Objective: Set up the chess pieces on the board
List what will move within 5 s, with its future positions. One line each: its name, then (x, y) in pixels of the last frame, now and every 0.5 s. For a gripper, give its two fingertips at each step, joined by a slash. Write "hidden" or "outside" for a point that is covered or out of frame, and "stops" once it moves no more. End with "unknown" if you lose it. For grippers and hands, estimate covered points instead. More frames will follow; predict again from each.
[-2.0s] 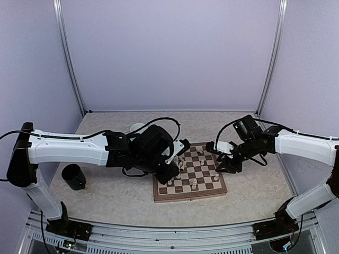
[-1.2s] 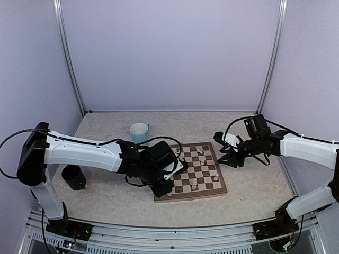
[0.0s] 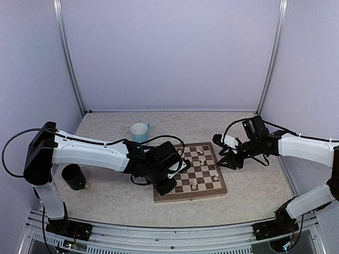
white chess knight: hidden (176, 160) (176, 160) (176, 160) hidden hidden hidden (177, 148) (177, 144) (179, 140) (180, 137)
white chess rook: hidden (173, 159) hidden hidden hidden hidden hidden (174, 151) (176, 148) (176, 145) (175, 141)
robot's left gripper: (170, 186)/(173, 189) (171, 159)/(177, 165) (175, 149)/(182, 153) (174, 153)/(180, 157) (173, 157)/(178, 160) (175, 159)/(176, 160) (174, 150)/(175, 151) (175, 146)/(176, 146) (173, 141)/(174, 141) (176, 137)/(177, 137) (177, 134)/(178, 134)
robot's right gripper: (217, 164)/(220, 154) (217, 164)/(220, 154) (218, 164)/(221, 154) (219, 163)/(222, 154) (218, 164)/(221, 154) (219, 164)/(221, 154) (218, 165)/(221, 155) (214, 157)/(217, 147) (188, 152)/(192, 139) (181, 150)/(187, 137) (175, 144)/(183, 129)

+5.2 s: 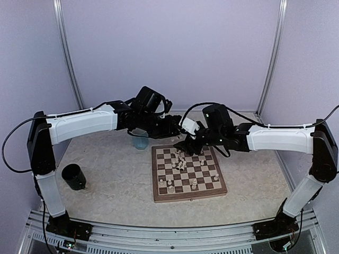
white chess knight: (180, 135) (191, 134) (198, 131) (197, 130) (199, 135) (205, 145) (210, 155) (211, 175) (211, 185) stops
white chess rook: (174, 139) (185, 138) (192, 136) (192, 135) hidden hidden hidden hidden hidden hidden hidden
robot's left gripper: (177, 134)/(178, 134) (187, 133)/(187, 133) (194, 129)/(195, 129) (194, 127)/(195, 127) (182, 131)/(182, 132) (162, 115)/(163, 115) (204, 151)/(205, 152) (210, 183)/(211, 184) stops
robot's right gripper: (175, 145)/(182, 131) (191, 145)/(191, 133) (191, 144)/(190, 137) (191, 138)/(190, 136) (182, 143)/(182, 139) (197, 148)/(197, 145) (221, 133)/(222, 132) (227, 131)/(228, 129) stops

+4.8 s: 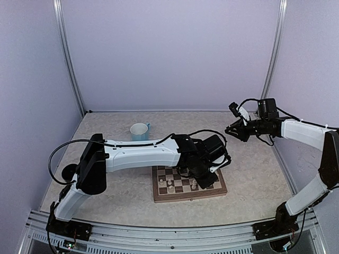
white chess rook: hidden hidden hidden hidden hidden (212, 158) (213, 161) (213, 161) (213, 161) (214, 160) (218, 153)
robot's left gripper: (209, 182)/(209, 183) (208, 182)/(209, 184) (208, 180)/(211, 184) (197, 142)/(204, 148) (188, 138)/(195, 140) (183, 144)/(190, 146) (182, 146)/(189, 148) (179, 149)/(186, 151) (177, 146)/(184, 148) (177, 141)/(184, 144) (175, 124)/(183, 126)
robot's right gripper: (226, 131)/(228, 129) (226, 132)/(227, 130) (226, 133)/(227, 131) (224, 133)/(225, 131) (213, 142)/(213, 140) (211, 156)/(212, 153) (208, 160)/(210, 155) (208, 159)/(210, 153) (212, 159)/(214, 153) (212, 159)/(214, 155) (217, 152)/(217, 150)

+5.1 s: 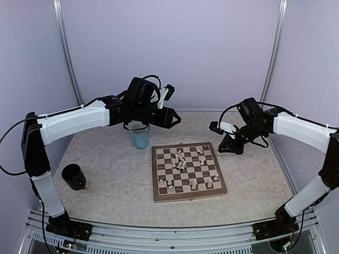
white chess rook: (219, 152) (221, 179) (221, 184) stops
robot's left gripper: (172, 119)/(180, 121) (153, 128)/(160, 128) (153, 123)/(160, 123) (156, 121)/(162, 121) (158, 124)/(165, 125) (160, 125)/(167, 126) (161, 126)/(168, 128) (162, 126)/(169, 127) (147, 113)/(154, 114) (140, 106)/(148, 106) (141, 105)/(148, 105)
robot's right gripper: (219, 151)/(220, 149) (223, 182)/(223, 179) (219, 183)/(219, 181) (218, 185)/(218, 182) (216, 187)/(217, 180) (215, 175)/(216, 168) (215, 178)/(217, 170) (216, 175)/(216, 173) (192, 153)/(193, 150) (161, 189)/(160, 187) (162, 192)/(161, 189)

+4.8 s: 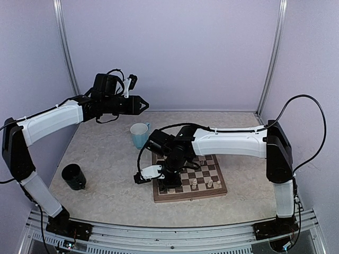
white chess pawn: (202, 162) (202, 162) (202, 162) (202, 162) (202, 162) (201, 162) (211, 164) (215, 174) (216, 176) stops
robot's right gripper: (161, 190)/(160, 187) (162, 192)/(161, 188) (163, 191)/(161, 184) (206, 156)/(208, 149) (203, 165)/(205, 158) (201, 161)/(202, 160) (211, 163)/(211, 161) (215, 172)/(216, 170) (216, 176)/(216, 174) (213, 174)/(214, 168) (202, 151)/(204, 147)

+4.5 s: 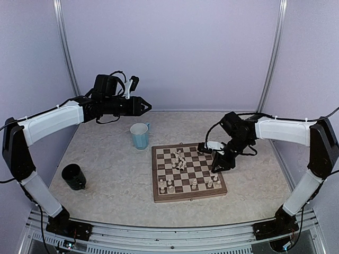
white chess pawn: (177, 159) (177, 159) (177, 159) (178, 158) (181, 152) (197, 166) (205, 179) stops
robot's left gripper: (144, 108)/(151, 107) (145, 109)/(152, 109) (146, 111)/(152, 110) (145, 111)/(152, 110) (145, 110)/(151, 110) (145, 111)/(152, 111) (147, 113)/(154, 113) (148, 114)/(154, 113) (148, 114)/(155, 113) (146, 113)/(153, 112) (144, 112)/(151, 111)
robot's right gripper: (213, 172)/(214, 166) (202, 151)/(203, 146) (179, 155)/(180, 149) (175, 158)/(175, 156) (175, 153)/(175, 152) (198, 168)/(198, 166) (204, 175)/(204, 174) (206, 176)/(206, 175) (205, 175)/(206, 170) (183, 162)/(183, 157) (172, 164)/(173, 159)

